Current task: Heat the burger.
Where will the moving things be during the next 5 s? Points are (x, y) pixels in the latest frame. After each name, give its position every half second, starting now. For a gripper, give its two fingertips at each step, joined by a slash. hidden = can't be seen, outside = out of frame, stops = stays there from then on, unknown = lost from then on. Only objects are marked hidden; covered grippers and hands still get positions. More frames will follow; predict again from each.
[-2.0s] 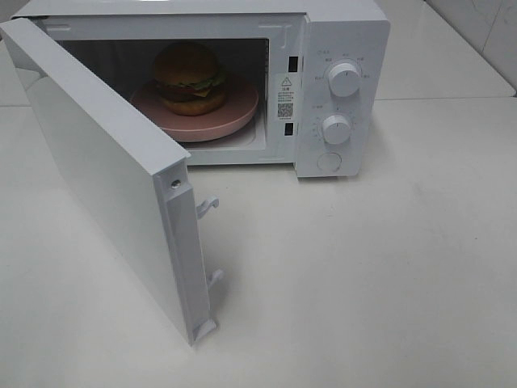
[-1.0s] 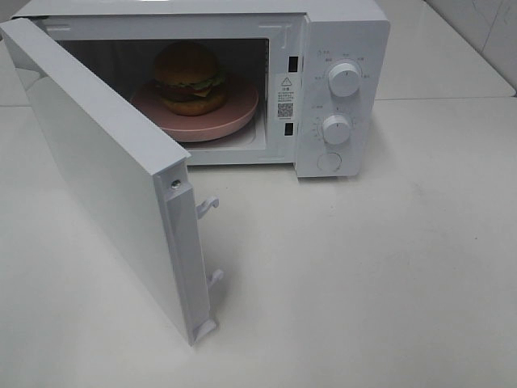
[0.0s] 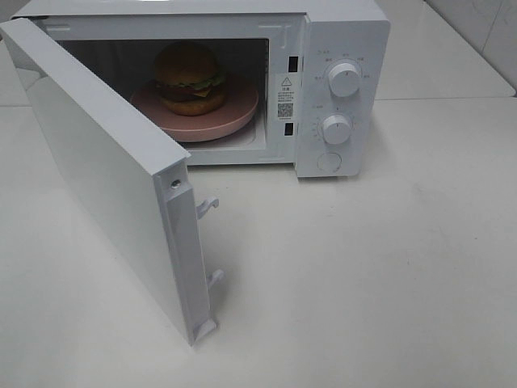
white microwave door: (113, 166) (113, 166) (113, 166) (113, 166) (113, 166) (113, 166) (113, 166) (113, 166) (113, 166) (159, 128) (167, 109)
left gripper: outside outside outside outside outside outside outside outside (37, 107)/(40, 113) (90, 99)/(93, 105) (142, 91)/(145, 97)

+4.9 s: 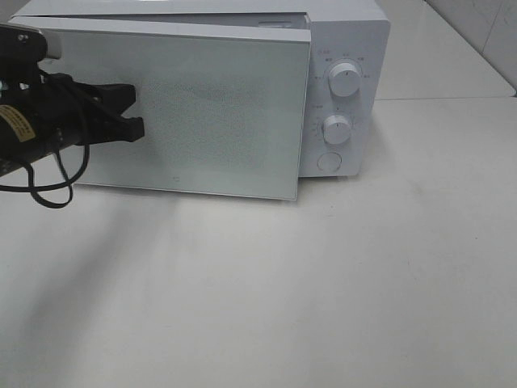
left gripper: (130, 91)/(133, 97) (190, 91)/(193, 98) (234, 86)/(237, 92) (272, 84)/(275, 90) (294, 85)/(299, 91) (294, 113)/(301, 119) (244, 179)/(251, 185) (172, 218)/(179, 221) outside outside outside

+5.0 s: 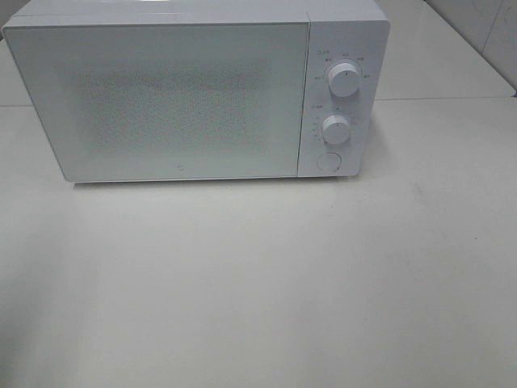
right gripper: outside outside outside outside outside outside outside outside (491, 29)/(507, 19) (452, 67)/(493, 56) (455, 95)/(509, 98)

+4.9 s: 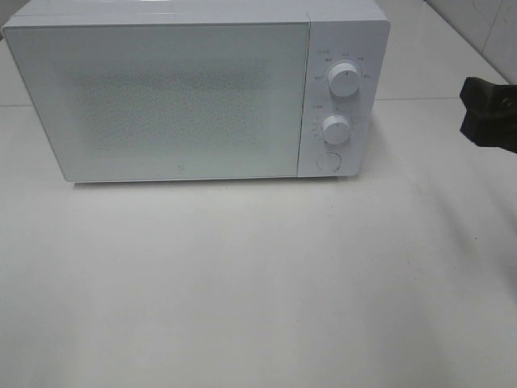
right gripper: (468, 86)/(515, 91) (406, 128)/(477, 129) (361, 125)/(431, 127) (320, 124)/(391, 126) (304, 126)/(374, 126) (311, 120)/(377, 121) (307, 126)/(371, 125) (311, 125)/(367, 124) (315, 125)/(358, 125) (322, 126)/(350, 128) (326, 120)/(345, 137)

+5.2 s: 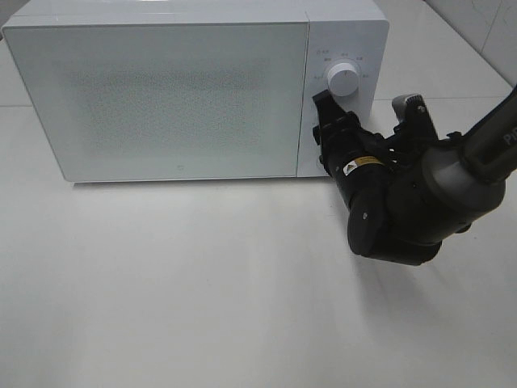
right gripper: (330, 117)/(342, 141) (333, 117)/(338, 141) (336, 117)/(334, 141) (337, 116)/(333, 142) (333, 114)/(332, 149) (322, 108)/(326, 162) (309, 136)/(343, 181) (304, 179)/(322, 141) (329, 198)/(367, 169) (442, 247)/(489, 245) outside

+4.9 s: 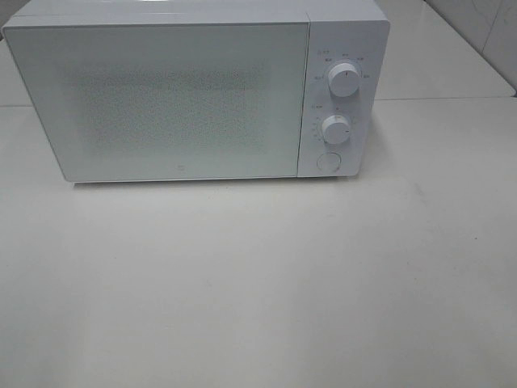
right gripper: outside outside outside outside outside outside (491, 117)/(499, 107) (488, 135)/(497, 118) (471, 162)/(478, 147) (447, 189)/(450, 183) (383, 182)/(387, 176)

